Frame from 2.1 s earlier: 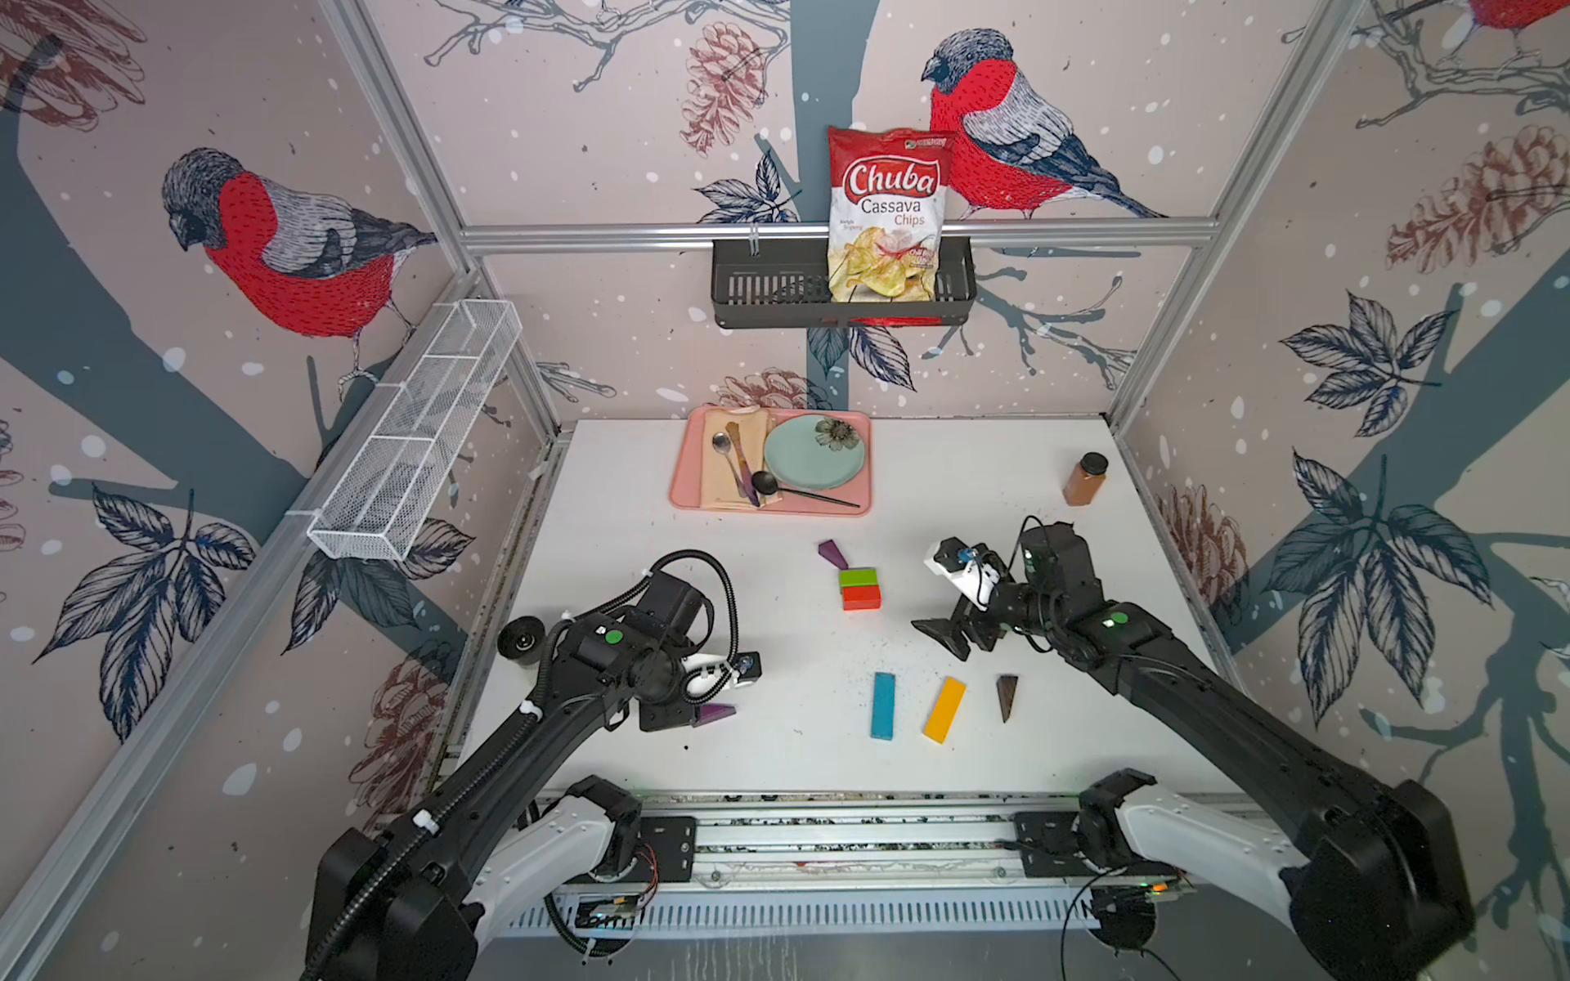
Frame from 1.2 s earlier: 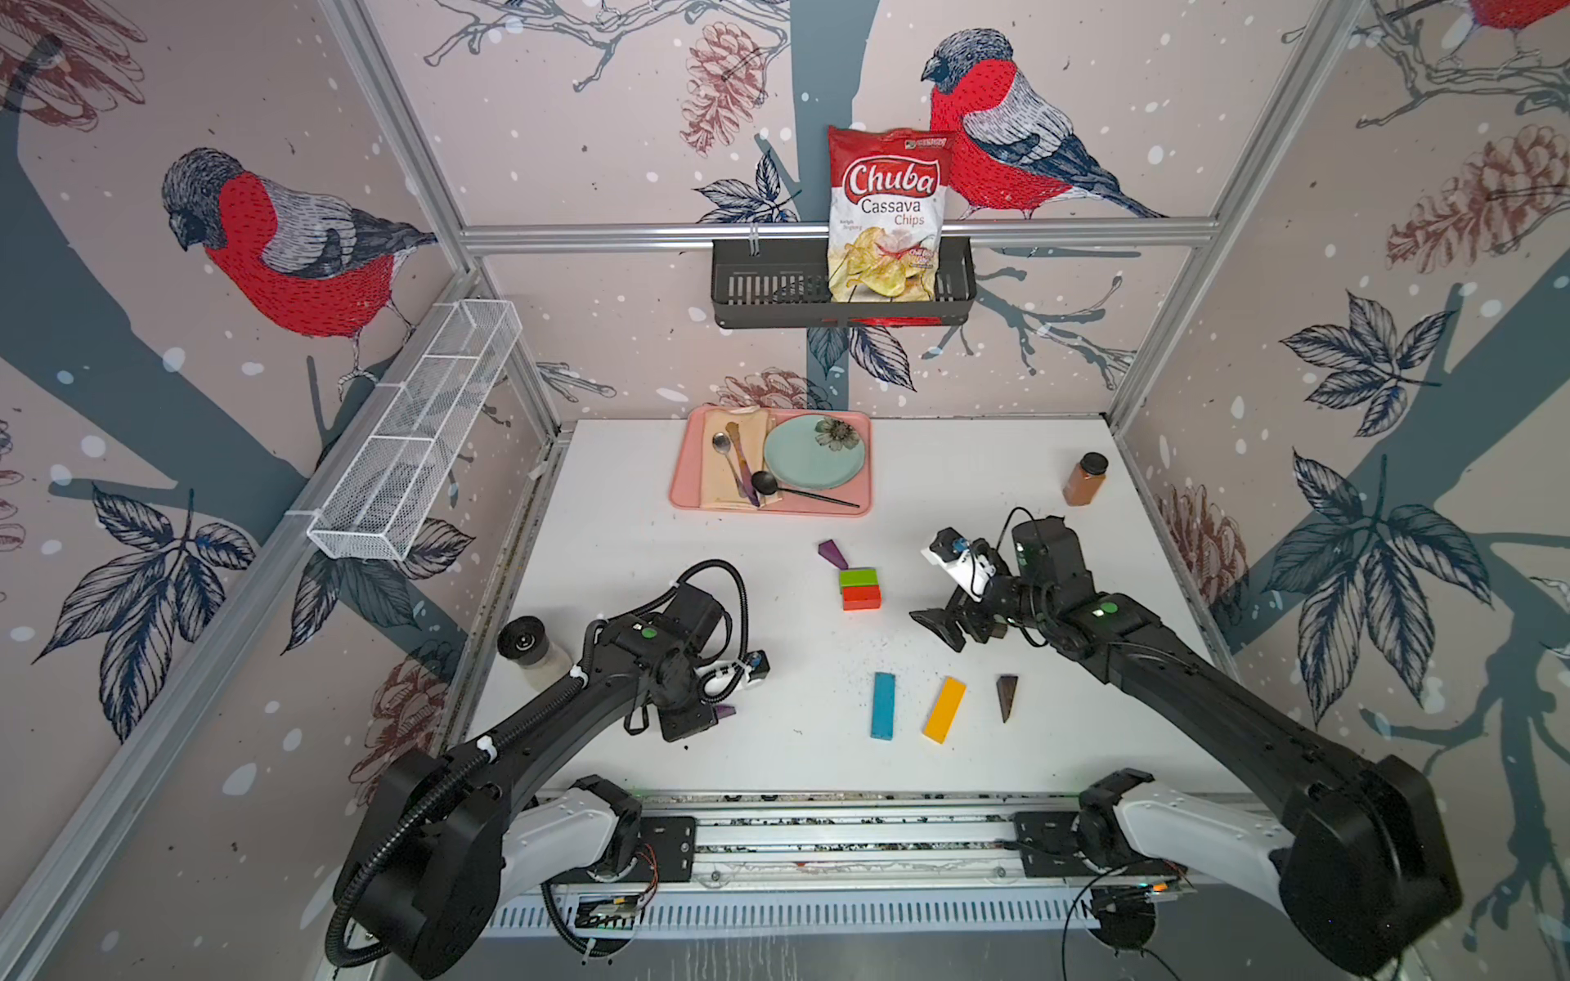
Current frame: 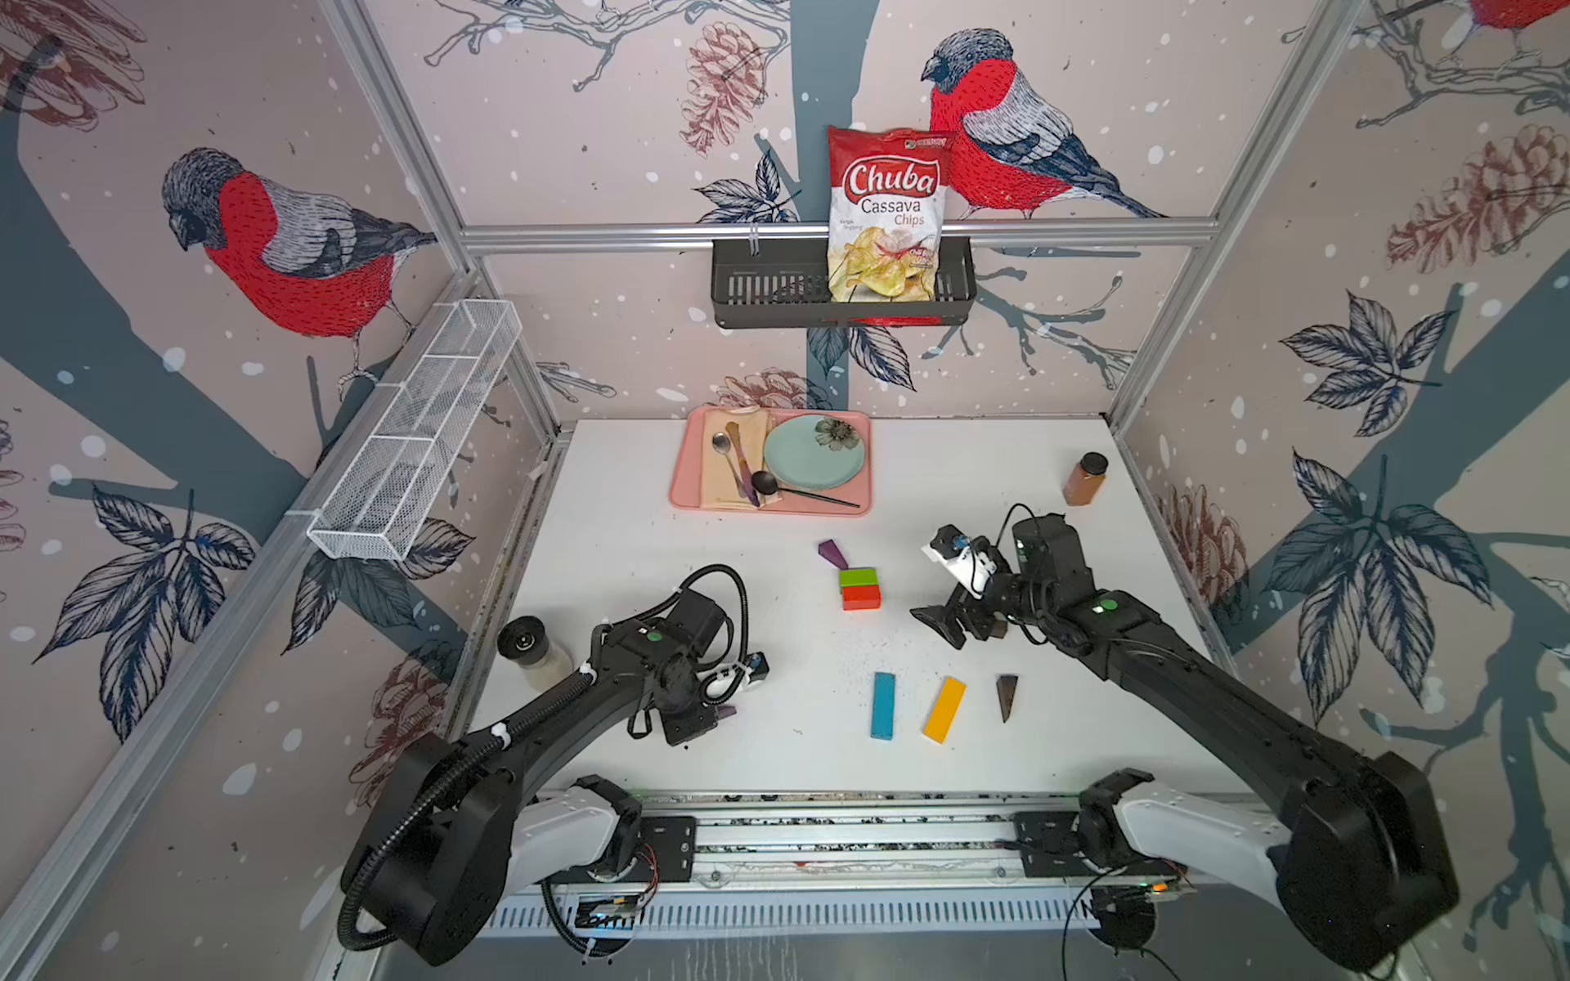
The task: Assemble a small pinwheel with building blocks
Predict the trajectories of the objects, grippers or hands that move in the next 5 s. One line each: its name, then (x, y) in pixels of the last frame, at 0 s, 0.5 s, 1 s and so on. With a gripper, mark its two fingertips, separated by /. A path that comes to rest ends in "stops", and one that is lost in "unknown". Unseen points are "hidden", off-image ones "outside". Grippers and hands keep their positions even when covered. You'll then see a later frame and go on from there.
purple wedge block: (714, 714) (738, 677) (781, 605) (804, 594) (811, 600) stops
robot's left gripper: (698, 708)/(704, 727) (719, 684)/(723, 699) (771, 593)/(776, 606) (795, 586)/(799, 598) (799, 597)/(803, 610) (806, 596)/(810, 608) (807, 598)/(811, 612) (808, 595)/(815, 614) (811, 572)/(821, 600) (805, 535)/(825, 593) (818, 577)/(832, 641)
robot's right gripper: (913, 611)/(944, 559) (922, 604)/(955, 553) (927, 602)/(960, 552) (931, 598)/(965, 549) (933, 599)/(967, 550) (936, 601)/(971, 552) (938, 604)/(974, 555) (939, 603)/(975, 555) (956, 589)/(995, 544) (1019, 607)/(1035, 549) (1013, 640)/(998, 593)

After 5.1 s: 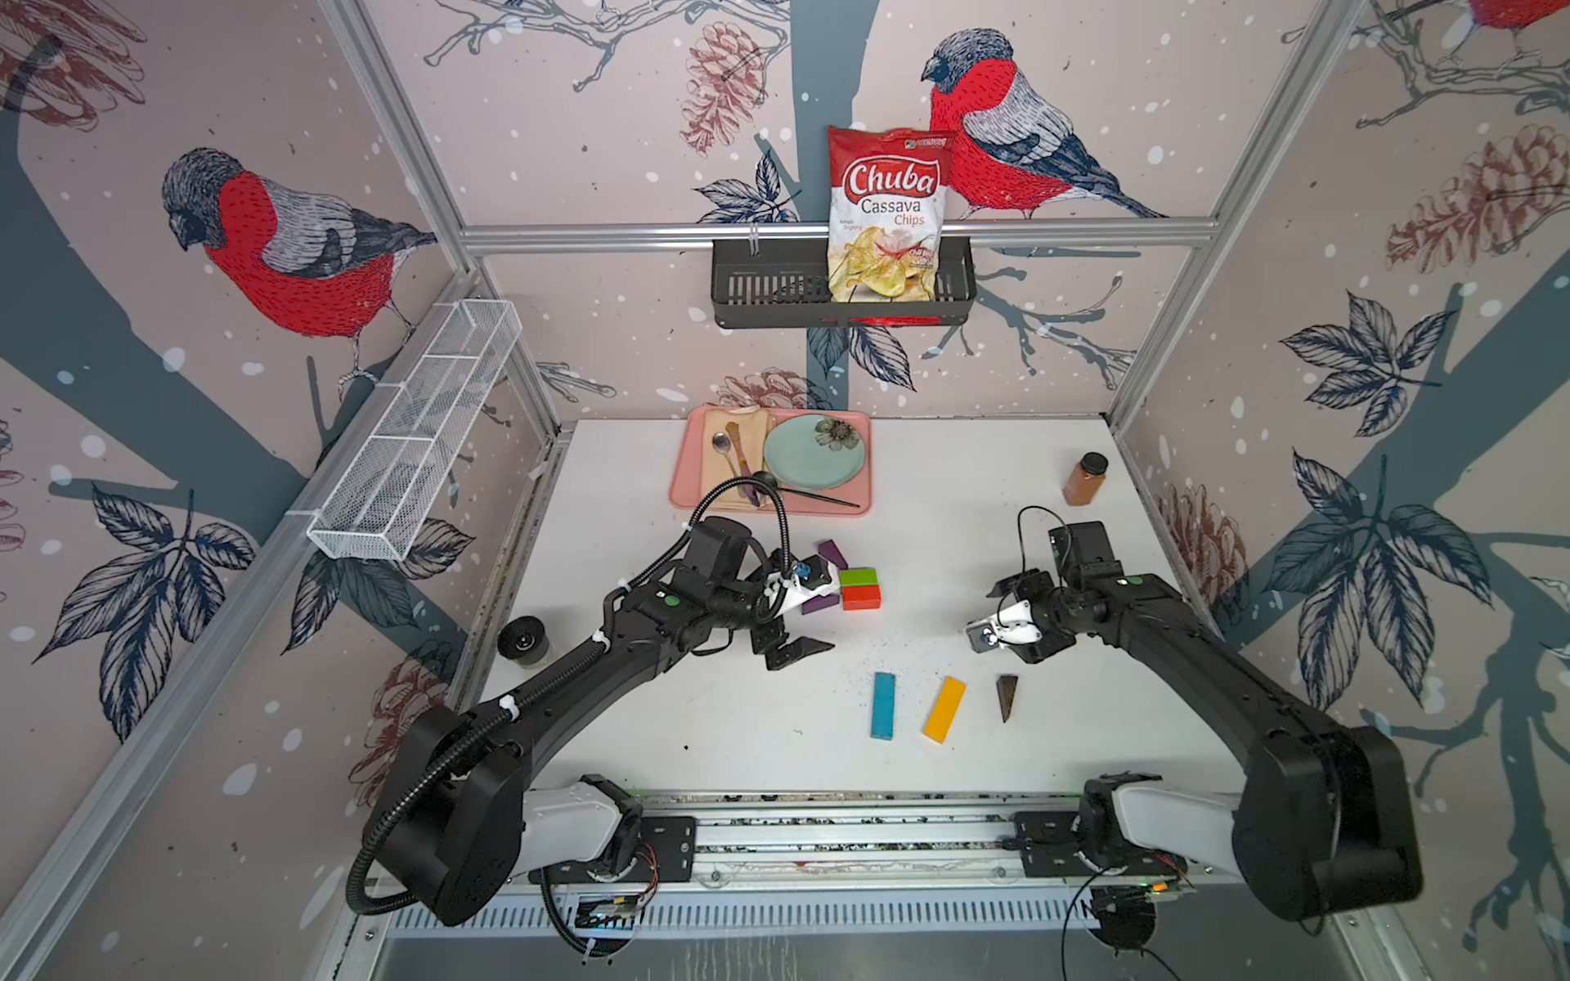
robot's left gripper: (818, 580)/(831, 644) (819, 567)/(835, 631) (819, 569)/(836, 630) (823, 560)/(840, 621) (826, 561)/(841, 622) (826, 560)/(841, 620) (808, 546)/(826, 603) (771, 539)/(803, 589) (755, 553)/(793, 597) stops
robot's right gripper: (1008, 642)/(991, 597) (1008, 640)/(995, 607) (1006, 647)/(993, 616) (1003, 639)/(993, 611) (1002, 642)/(993, 620) (998, 637)/(991, 621) (992, 603)/(986, 589) (941, 530)/(935, 518) (907, 545)/(899, 534) (899, 562)/(890, 551) (899, 564)/(890, 551)

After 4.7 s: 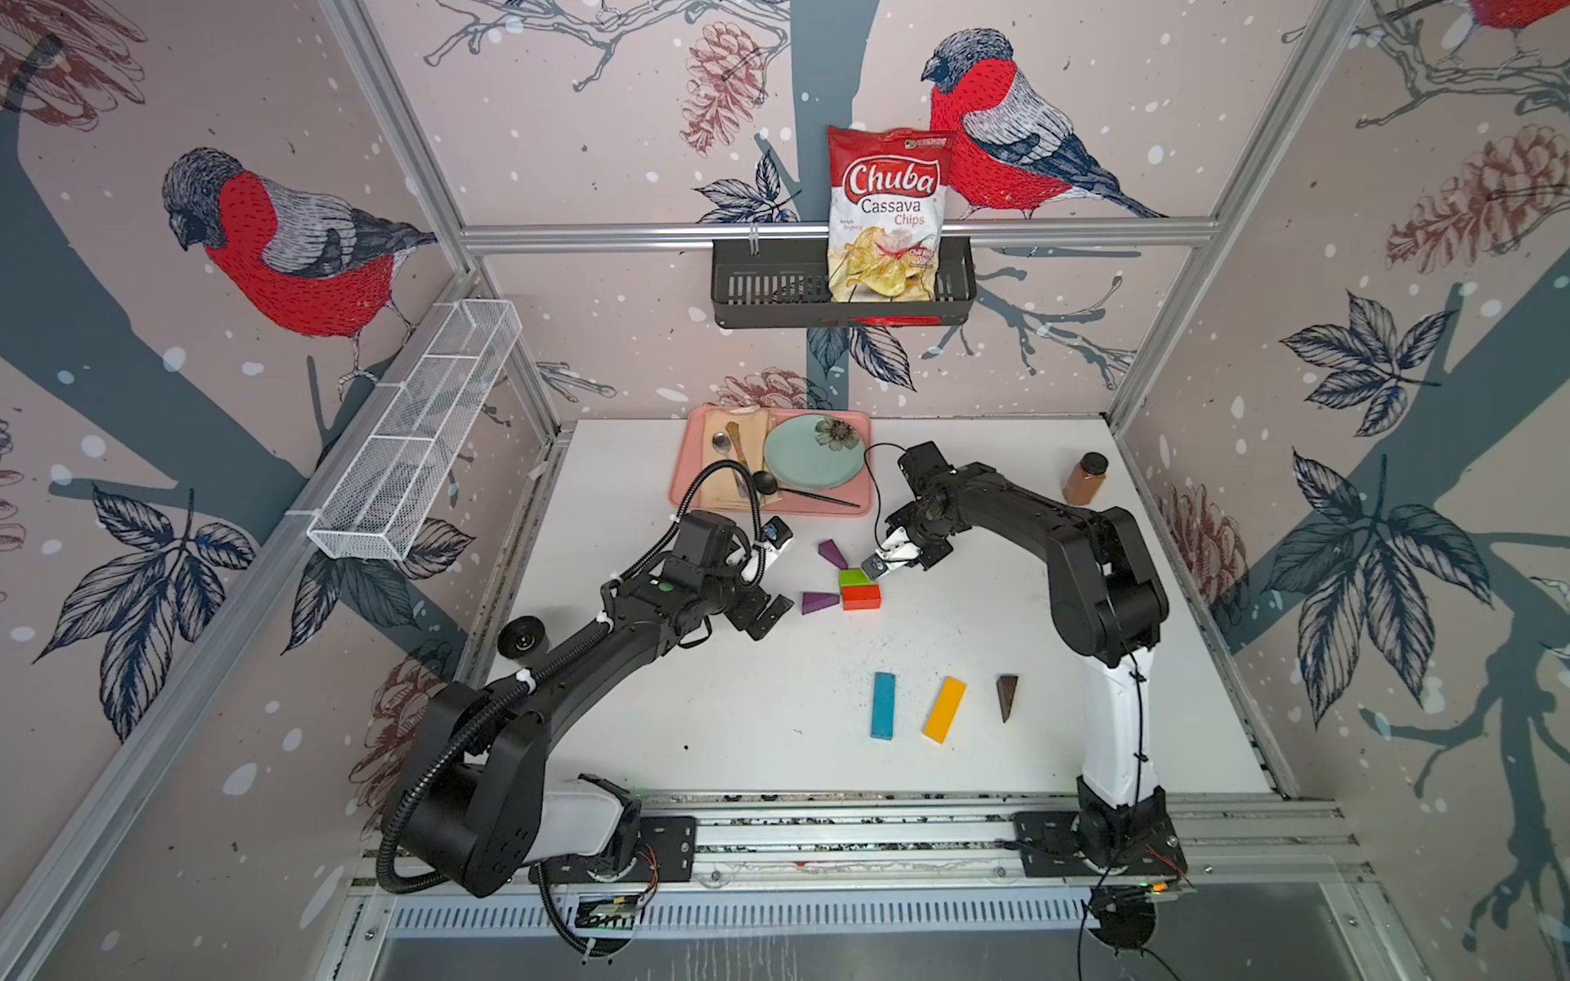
robot's left gripper: (751, 560)/(790, 604) (750, 564)/(789, 608) (751, 565)/(790, 608) (755, 565)/(792, 609) (770, 536)/(809, 577) (768, 501)/(812, 535) (766, 510)/(810, 544) (765, 512)/(809, 546) (761, 512)/(806, 546) (759, 515)/(803, 550) (747, 500)/(795, 541)
robot's right gripper: (899, 563)/(890, 552) (899, 565)/(888, 551) (900, 562)/(887, 543) (913, 566)/(882, 518) (933, 471)/(970, 430) (914, 509)/(944, 494) (905, 538)/(933, 522) (899, 536)/(927, 520) (894, 536)/(921, 519) (890, 535)/(918, 516) (956, 501)/(1014, 481)

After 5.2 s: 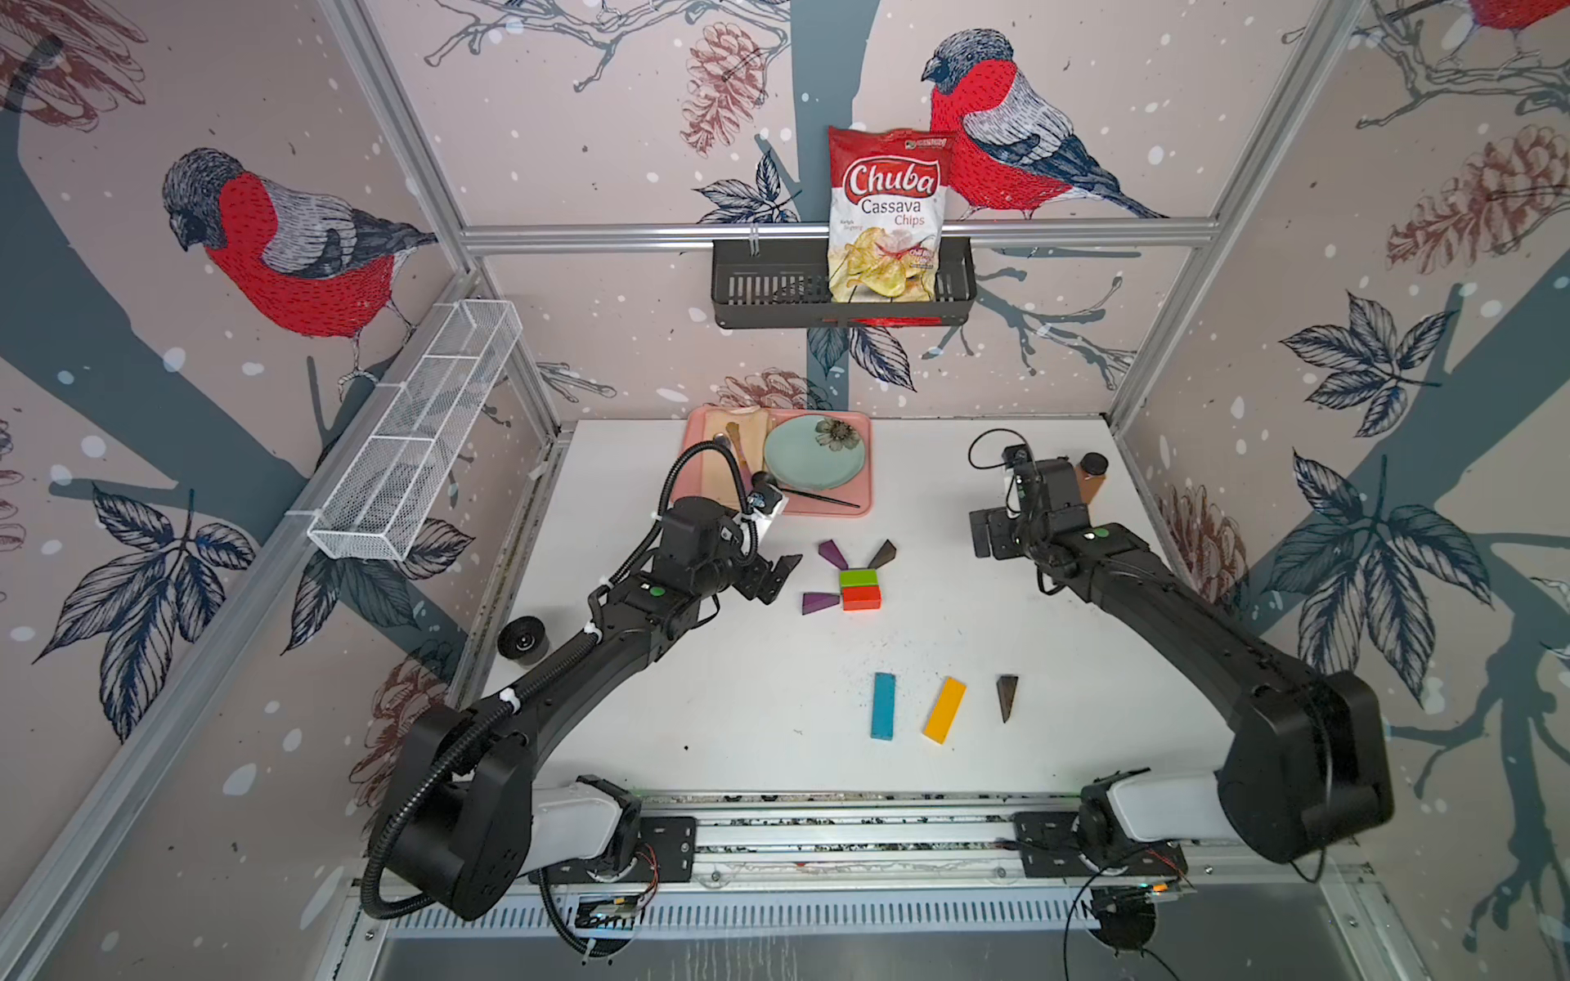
robot's left gripper: (754, 519)/(798, 556) (749, 531)/(796, 566) (728, 538)/(780, 565) (723, 539)/(776, 565) (733, 549)/(781, 578) (764, 556)/(806, 595) (770, 554)/(810, 595) (752, 551)/(796, 589) stops
robot's right gripper: (975, 524)/(1038, 513) (944, 589)/(997, 585) (887, 588)/(931, 579) (879, 593)/(923, 582) (908, 580)/(957, 569) (962, 642)/(1011, 651) (948, 583)/(1000, 573) (1017, 635)/(1012, 597) (1026, 717)/(1008, 686) (1027, 703)/(1010, 674) (1020, 697)/(1002, 670)

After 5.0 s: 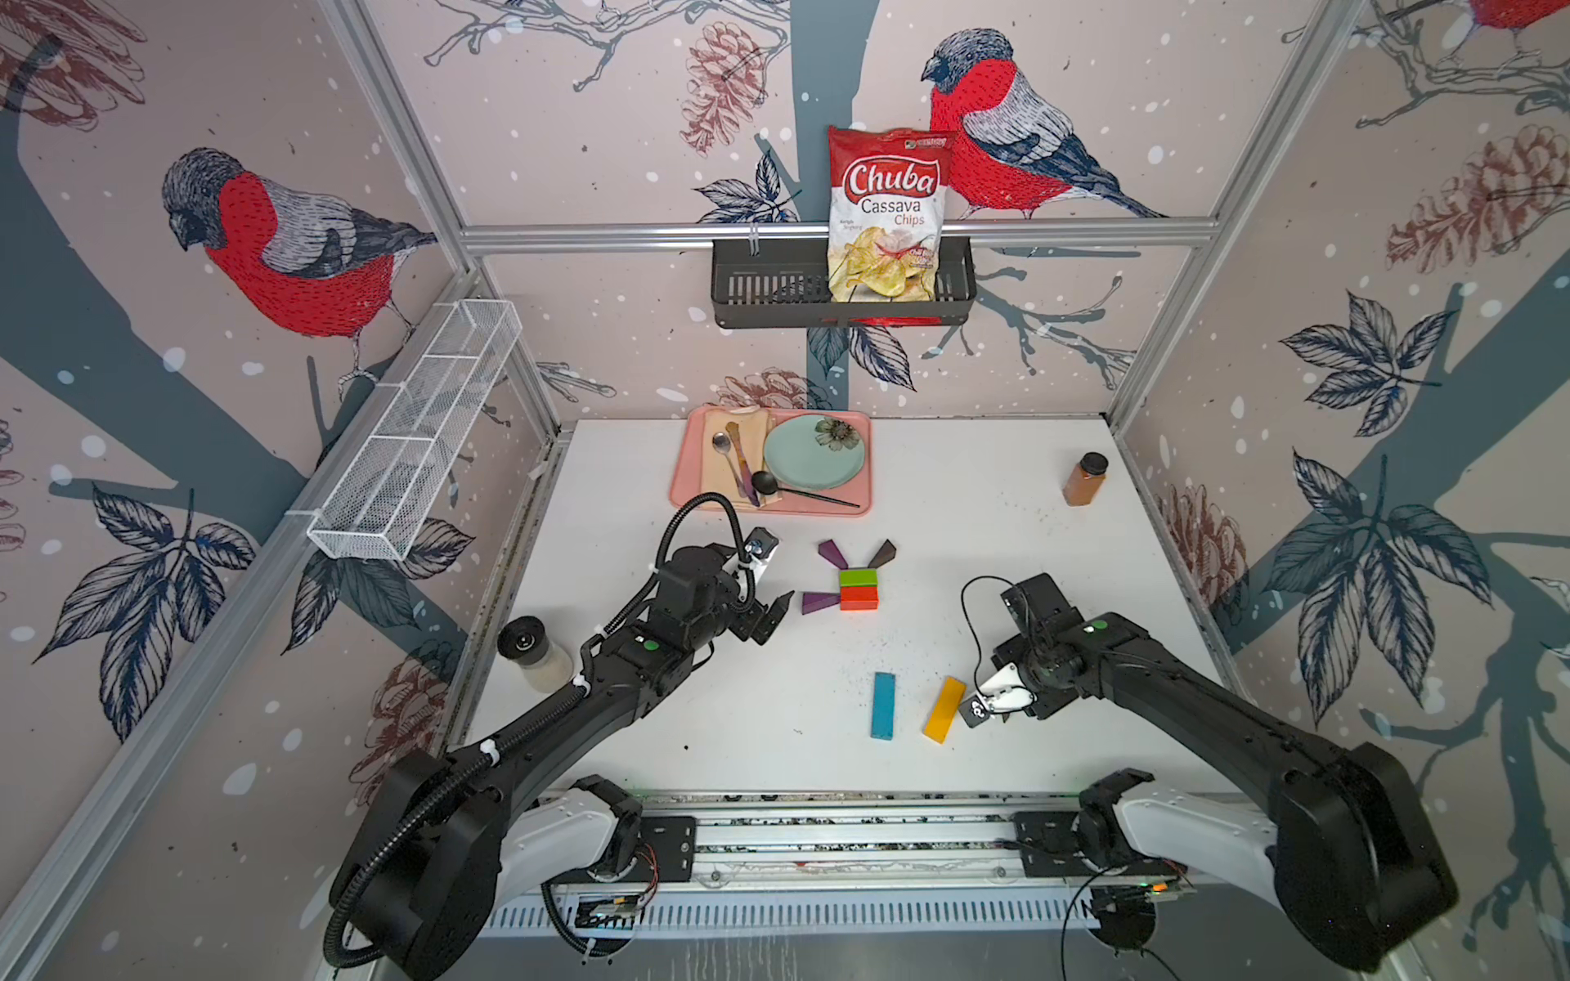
brown wedge block: (1006, 694) hidden hidden hidden (915, 596) (905, 598) stops
robot's right gripper: (1020, 697)/(1002, 670) (1017, 701)/(1004, 681) (1017, 702)/(1006, 688) (973, 644)/(969, 628) (924, 604)/(926, 590) (911, 605)/(914, 592) (909, 613)/(912, 599) (908, 615)/(912, 597) (904, 610)/(908, 593) (902, 609)/(906, 589) (905, 575)/(913, 550)

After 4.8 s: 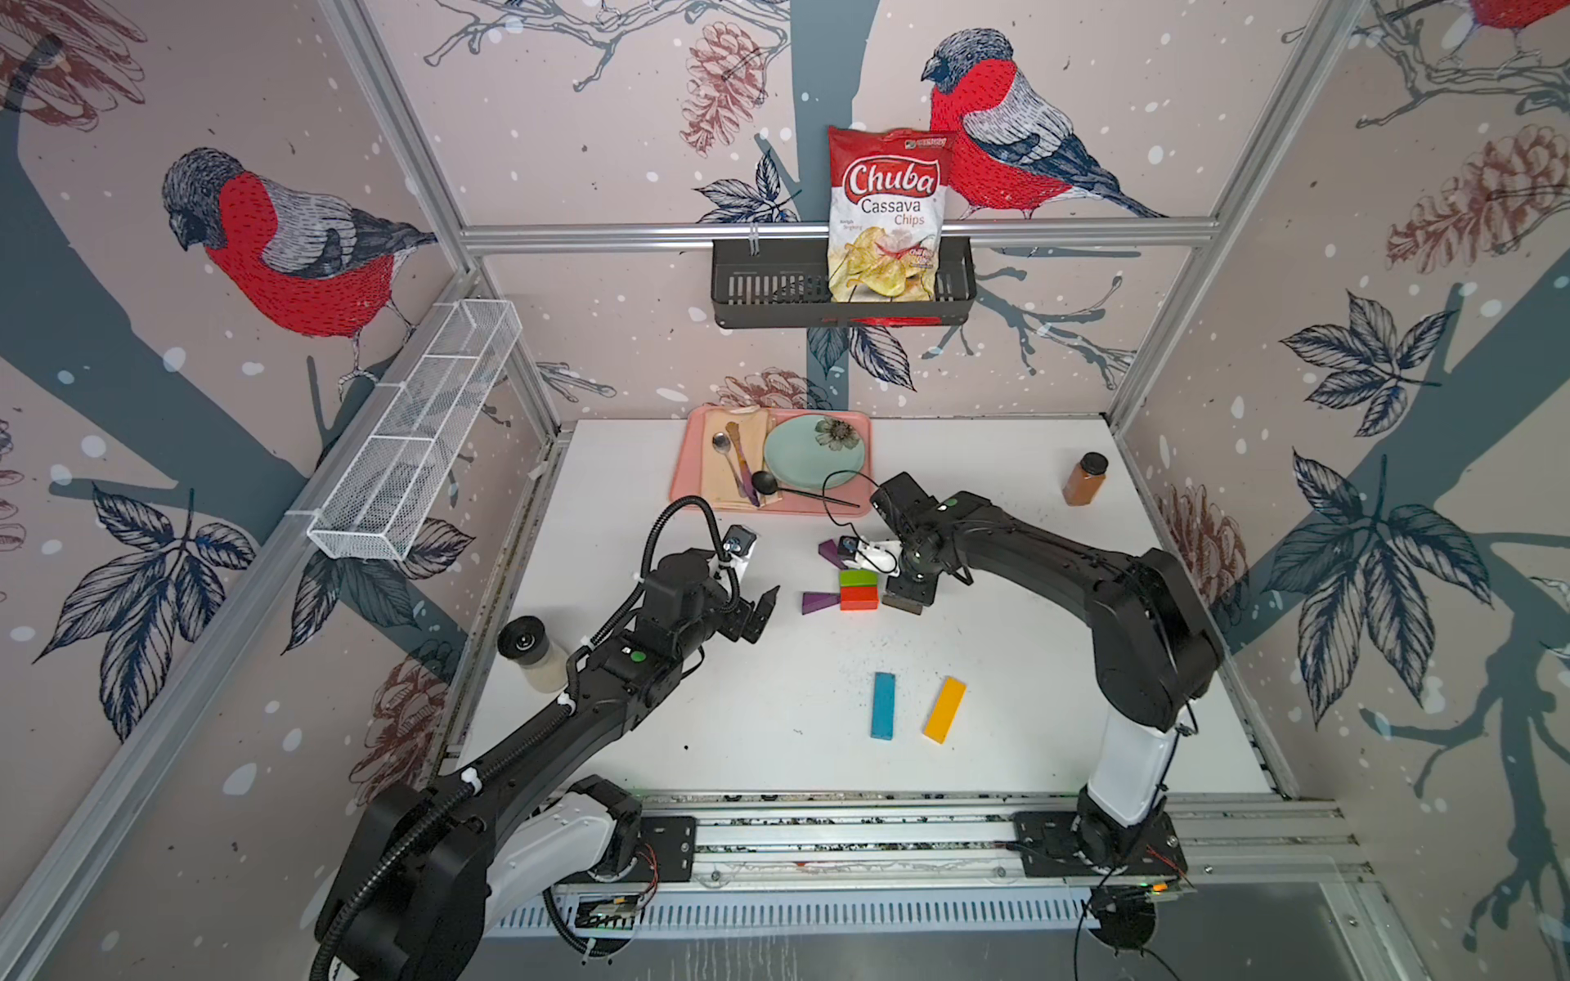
blue rectangular block: (883, 704) (883, 704) (883, 704) (883, 704) (882, 703) (880, 702) (878, 698) (874, 681) (870, 665) (869, 652) (871, 645)
robot's left gripper: (723, 554)/(775, 587) (769, 546)/(805, 581) (814, 590)/(850, 615) (861, 642)/(900, 664) (860, 693)/(895, 707) (875, 692)/(904, 703) (875, 694)/(894, 699) (860, 657)/(879, 659) (856, 650)/(874, 650) stops
robot's right gripper: (900, 595)/(905, 572) (943, 529)/(996, 486) (989, 561)/(1055, 544) (1028, 526)/(1095, 524) (1031, 544)/(1095, 546) (1033, 554)/(1098, 555) (1033, 563)/(1099, 562) (1033, 559)/(1098, 561) (1026, 554)/(1090, 555) stops

